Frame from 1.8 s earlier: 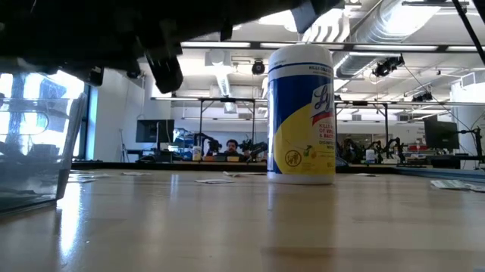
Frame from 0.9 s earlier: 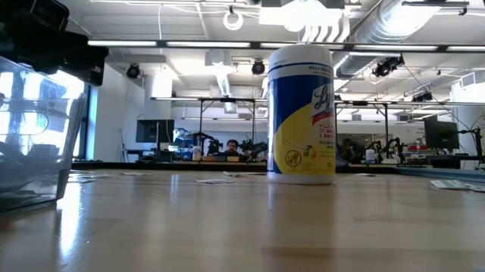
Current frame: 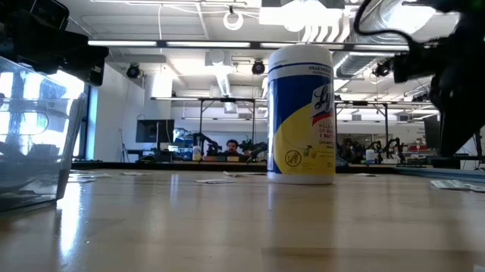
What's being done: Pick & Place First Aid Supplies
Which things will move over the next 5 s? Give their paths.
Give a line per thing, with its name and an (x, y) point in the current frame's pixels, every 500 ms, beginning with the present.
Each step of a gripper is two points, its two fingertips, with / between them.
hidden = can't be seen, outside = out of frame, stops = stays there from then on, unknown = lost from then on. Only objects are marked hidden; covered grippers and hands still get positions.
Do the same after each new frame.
white first aid packet: (449, 184) (447, 184) (448, 185) (421, 153) hidden hidden hidden hidden hidden hidden hidden
robot's left gripper: (106, 53)/(88, 43) (106, 53)/(88, 43) (106, 53)/(88, 43) (106, 53)/(88, 43) (106, 53)/(88, 43) (106, 53)/(88, 43) (106, 53)/(88, 43) (106, 53)/(88, 43) (106, 53)/(88, 43) (106, 53)/(88, 43) (113, 56)/(97, 47)
robot's right gripper: (445, 156)/(444, 155) (446, 191)/(445, 188) (444, 193)/(444, 192) (423, 150)/(423, 150) outside outside outside outside outside outside outside

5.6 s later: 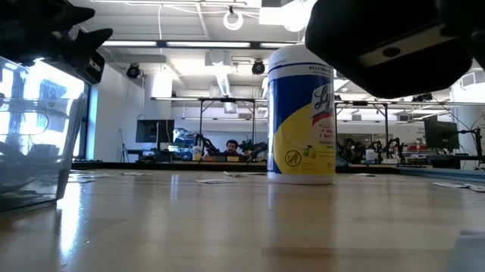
white first aid packet: (471, 254) (386, 192) (263, 54) hidden hidden hidden hidden hidden hidden hidden hidden
robot's left gripper: (111, 34)/(96, 17) (95, 25)/(73, 5) outside (76, 5)/outside outside outside outside outside outside outside outside
robot's right gripper: outside outside (250, 31)/(250, 31) outside outside outside outside outside outside outside outside

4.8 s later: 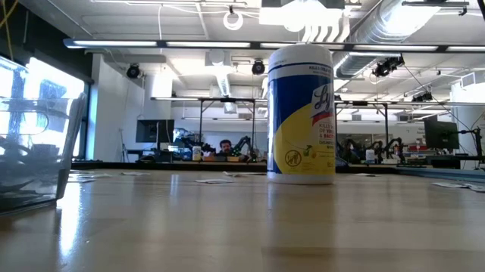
white first aid packet: (214, 181) (214, 181) (214, 181) (214, 181) (214, 181) (214, 181) (214, 181) (214, 181) (216, 181) (218, 181) (188, 128)
robot's left gripper: outside outside outside outside outside (183, 83)/(184, 82) (207, 123)/(211, 123) (211, 168)/(216, 168) (215, 170)/(220, 171) (217, 181)/(220, 181) (219, 173)/(219, 173)
robot's right gripper: outside outside outside outside outside (302, 66)/(296, 68) (355, 160)/(346, 155) (322, 153)/(315, 150) stops

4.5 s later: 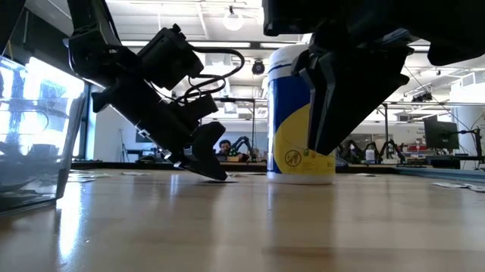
white first aid packet: (218, 181) (188, 128) (158, 76) hidden hidden hidden hidden hidden hidden hidden hidden
robot's left gripper: (217, 181)/(220, 181) (219, 173)/(219, 173) (172, 77)/(172, 77) outside outside outside outside outside outside outside outside
robot's right gripper: (319, 151)/(313, 148) (321, 151)/(314, 148) (323, 152)/(317, 148) (314, 150)/(309, 147) (309, 148)/(303, 145) (307, 147)/(301, 144) (371, 109)/(362, 112) outside outside outside outside

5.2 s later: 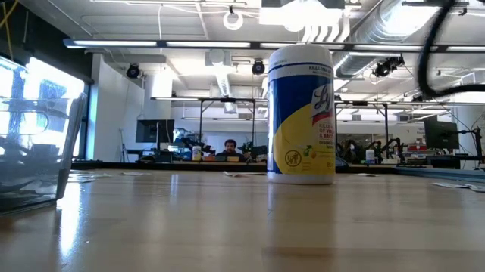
robot's left gripper: outside outside (164, 8)/(164, 7) (220, 26)/(223, 19) (234, 32)/(236, 30) (203, 15)/(203, 15) outside outside outside outside outside
robot's right gripper: outside (385, 134)/(385, 134) (241, 24)/(241, 24) (245, 7)/(245, 8) (244, 8)/(244, 8) outside outside (242, 4)/(247, 7) (215, 12)/(221, 16) (226, 18)/(232, 20) (301, 9)/(304, 12)

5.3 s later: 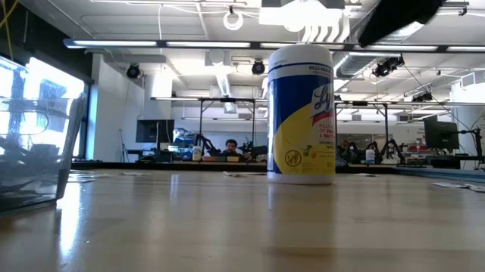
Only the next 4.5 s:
white first aid packet: (480, 189) (480, 189) (480, 189) (480, 189) (480, 189) (470, 188) (446, 187) (427, 186) stops
robot's right gripper: (355, 41)/(357, 45) (452, 86)/(448, 86) (450, 104)/(445, 101) outside outside (483, 200)/(483, 199) (427, 156)/(427, 156) (425, 171)/(426, 170) (404, 185)/(407, 184) (411, 191)/(414, 189)

